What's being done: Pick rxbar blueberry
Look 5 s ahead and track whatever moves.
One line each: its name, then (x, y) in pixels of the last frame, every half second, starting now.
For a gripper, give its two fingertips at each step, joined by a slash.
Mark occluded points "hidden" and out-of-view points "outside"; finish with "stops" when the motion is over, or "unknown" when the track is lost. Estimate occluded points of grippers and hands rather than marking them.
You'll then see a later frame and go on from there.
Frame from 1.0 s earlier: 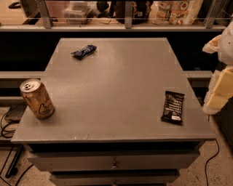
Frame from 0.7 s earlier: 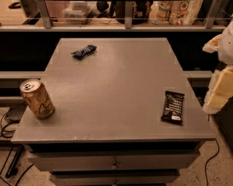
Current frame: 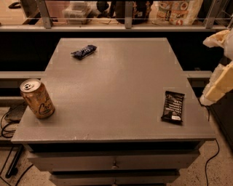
robot gripper: (204, 102)/(204, 43) (186, 90)/(194, 37) (169, 78)/(185, 31) (152, 74)/(168, 32) (136, 71)/(154, 34) (121, 70)/(140, 38) (108, 70)/(127, 43) (97, 69)/(117, 44) (83, 62)/(106, 41) (81, 62)/(103, 43) (75, 62)/(98, 45)

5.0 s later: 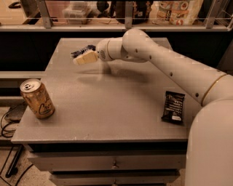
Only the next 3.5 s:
blue RXBAR snack bar: (84, 52) (84, 52) (84, 52) (84, 52) (83, 52) (81, 52) (80, 51) (81, 41)
robot gripper: (75, 62)/(98, 45) (71, 61)/(94, 45) (68, 60)/(91, 46) (69, 57)/(88, 47) (69, 55)/(83, 48) (70, 54)/(77, 50) (70, 53)/(74, 50) (71, 43)/(75, 40)

